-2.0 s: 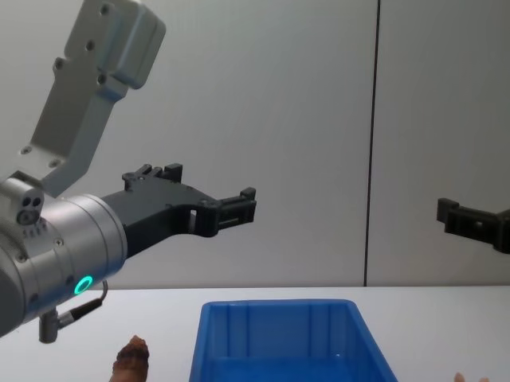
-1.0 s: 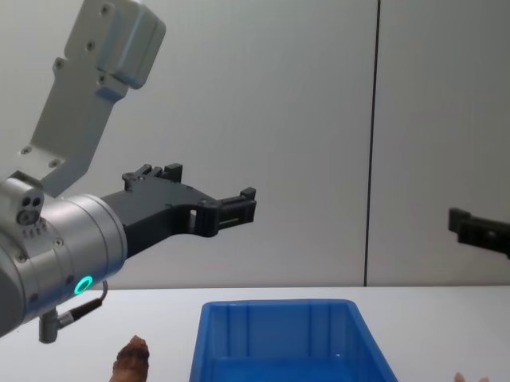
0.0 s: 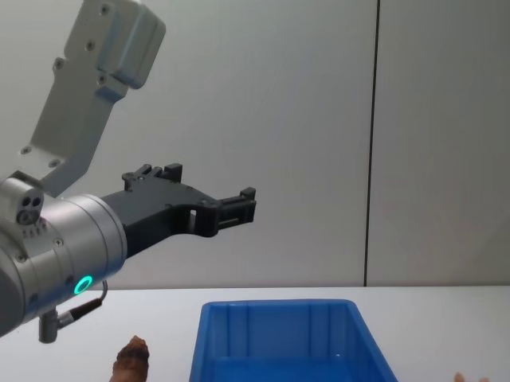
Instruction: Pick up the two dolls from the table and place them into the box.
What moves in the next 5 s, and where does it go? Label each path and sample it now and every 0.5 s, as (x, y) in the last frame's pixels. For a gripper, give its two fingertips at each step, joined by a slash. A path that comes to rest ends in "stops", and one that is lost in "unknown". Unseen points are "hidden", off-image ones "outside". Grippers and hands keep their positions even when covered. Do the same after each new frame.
blue toy figure: hidden hidden hidden hidden hidden (500, 304) (413, 304) (359, 321) hidden hidden hidden
right gripper: outside outside outside outside outside (483, 311)/(508, 298) (396, 313)/(433, 300) (332, 336)/(375, 315) (312, 344)/(357, 308) (347, 349)/(397, 313) (407, 368)/(456, 344)

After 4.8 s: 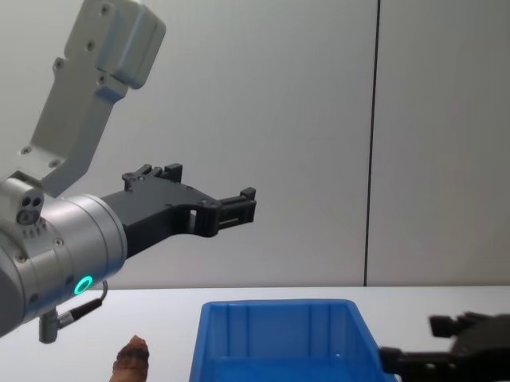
pink toy pig: (483, 380) (483, 380) (483, 380) (483, 380) (480, 380) (463, 380) (451, 360) (436, 298) (378, 272) hidden hidden
right gripper: (384, 359)/(434, 326) (441, 380)/(488, 370) outside outside outside outside outside (422, 312)/(457, 298) (367, 284)/(403, 271) (347, 296)/(393, 278) (342, 305)/(397, 282)

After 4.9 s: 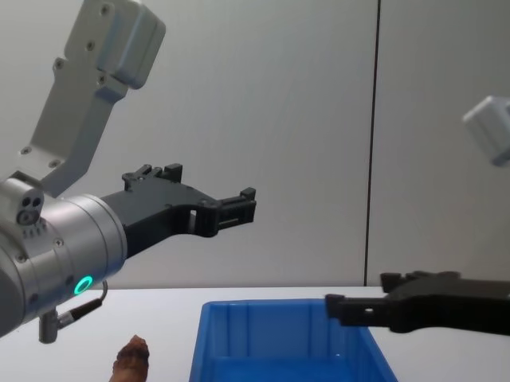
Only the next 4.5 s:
brown toy animal: (129, 372) (129, 372) (129, 372) (129, 372) (129, 372) (129, 372) (129, 372) (135, 357) (148, 318) (162, 279)
left gripper: (175, 170)/(249, 196) (175, 171)/(249, 196) (154, 185)/(230, 211) (117, 242)/(196, 266) (92, 304)/(172, 328) (78, 351)/(159, 371) (81, 373)/(152, 380) (97, 367)/(149, 369) (116, 329)/(158, 335) (136, 291)/(167, 302)
right gripper: (330, 306)/(385, 283) (392, 303)/(445, 282) (421, 302)/(474, 282) (431, 301)/(483, 281) stops

